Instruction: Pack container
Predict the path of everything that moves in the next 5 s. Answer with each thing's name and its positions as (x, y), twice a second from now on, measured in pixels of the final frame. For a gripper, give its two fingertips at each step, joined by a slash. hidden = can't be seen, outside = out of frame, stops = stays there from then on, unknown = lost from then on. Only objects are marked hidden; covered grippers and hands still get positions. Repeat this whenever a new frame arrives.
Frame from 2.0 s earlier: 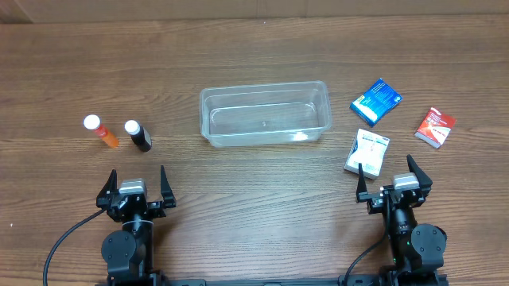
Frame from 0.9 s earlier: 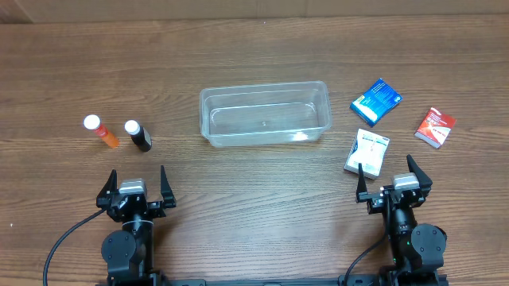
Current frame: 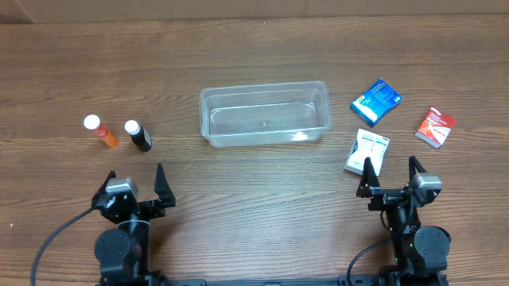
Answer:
dark bottle with white cap: (138, 136) (138, 136) (138, 136) (138, 136) (138, 136) (140, 136) (146, 135) (183, 113) (220, 95) (223, 112) (219, 110)
robot's left gripper: (115, 172)/(158, 166) (112, 154)/(155, 143) (104, 137)/(149, 124) (103, 140)/(145, 127) (116, 138)/(153, 127) (132, 132)/(146, 128) (141, 131)/(149, 129) (167, 59)/(176, 57) (218, 92)/(226, 92) (220, 104)/(228, 105) (216, 103)/(224, 103)
robot's right gripper: (368, 160)/(409, 159) (365, 140)/(406, 144) (356, 132)/(397, 138) (354, 138)/(394, 144) (354, 140)/(394, 146) stops

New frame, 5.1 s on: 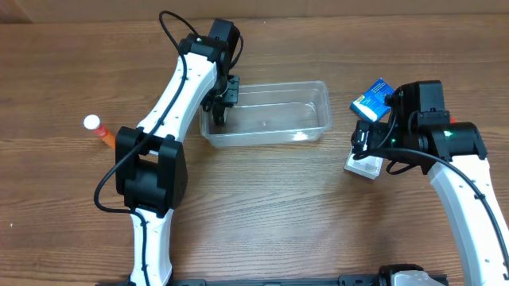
orange tube with white cap: (101, 131) (101, 131) (101, 131) (101, 131) (101, 131) (101, 131) (102, 131) (105, 128) (107, 122) hidden (215, 110)
robot's left gripper: (213, 102)/(226, 103) (208, 93)/(228, 95) (130, 86)/(159, 78) (50, 146)/(93, 116) (78, 147)/(112, 123) (87, 142)/(116, 122) (98, 136)/(113, 126) (104, 139)/(111, 135) (129, 94)/(137, 91) (201, 98)/(210, 98) (210, 117)/(218, 117)

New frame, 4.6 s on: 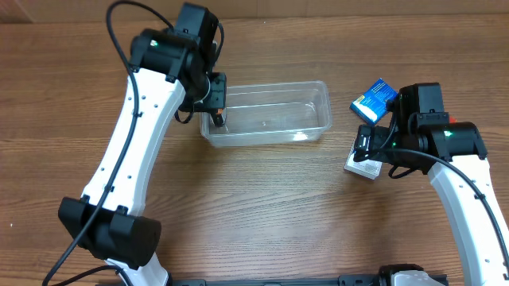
orange tube with white cap: (215, 102) (215, 114) (215, 126) stops
robot's left gripper: (206, 106)/(215, 106) (210, 120)/(218, 120) (212, 130)/(219, 130) (208, 130)/(226, 130) (202, 90)/(224, 91) (134, 51)/(167, 45) (115, 62)/(149, 53) (115, 62)/(150, 54) stops
robot's right gripper: (357, 149)/(398, 154) (357, 149)/(398, 154) (357, 149)/(398, 154) (357, 149)/(398, 154) (357, 150)/(399, 156) (378, 85)/(425, 96) (362, 92)/(395, 110) (356, 98)/(386, 116) (357, 98)/(386, 117) (359, 102)/(386, 120) (361, 105)/(384, 120)

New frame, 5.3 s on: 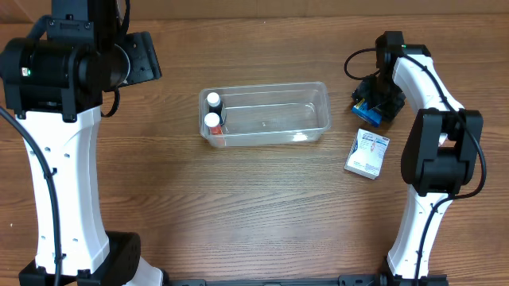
blue box: (375, 104) (380, 97) (326, 68) (306, 101) (299, 108) (297, 110) (297, 114) (297, 118) stops
robot's right gripper: (362, 107)/(383, 120) (367, 96)/(392, 107) (313, 94)/(345, 93) (295, 124)/(324, 121) (290, 119)/(317, 116) (289, 122)/(316, 119) (291, 121)/(318, 117) (290, 122)/(324, 117) (300, 89)/(343, 90) (376, 109)/(415, 128) (356, 145)/(391, 161)

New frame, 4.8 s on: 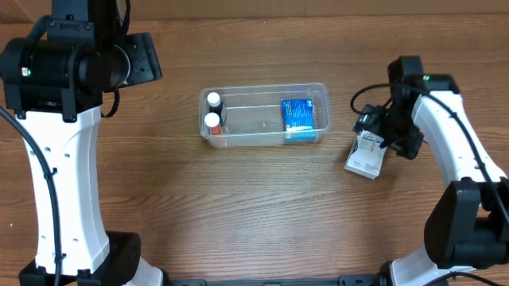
white box: (367, 153) (367, 153) (367, 153) (368, 154) (359, 135) (334, 86) (311, 79) (288, 99) (265, 120) stops
robot's right gripper: (361, 138)/(397, 154) (354, 147)/(390, 161) (353, 150)/(388, 163) (353, 157)/(385, 169) (357, 158)/(381, 167) (353, 93)/(379, 99) (260, 97)/(286, 94) (257, 117)/(281, 115) (254, 121)/(286, 119) (264, 114)/(302, 111) (421, 58)/(461, 83)

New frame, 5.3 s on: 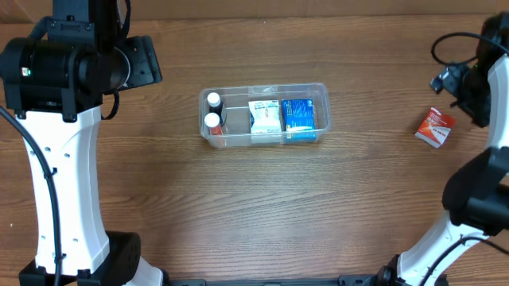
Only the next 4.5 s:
red box: (435, 127) (435, 127) (435, 127) (432, 127) (422, 120) (338, 64) (302, 84) (301, 100) (301, 104) (301, 108)
robot's left gripper: (114, 71)/(152, 62) (113, 71)/(153, 62) (113, 71)/(153, 62) (113, 71)/(153, 62) (112, 71)/(154, 61) (111, 72)/(155, 61) (106, 73)/(160, 61) (106, 74)/(160, 61) (106, 74)/(160, 61) (123, 63)/(175, 56)
robot's right gripper: (438, 95)/(473, 120) (422, 120)/(456, 140) (415, 128)/(447, 146) (416, 131)/(439, 144) (409, 132)/(431, 144) (324, 84)/(352, 84) (292, 104)/(317, 101) (292, 116)/(318, 113) (290, 117)/(321, 113) (335, 46)/(377, 51)

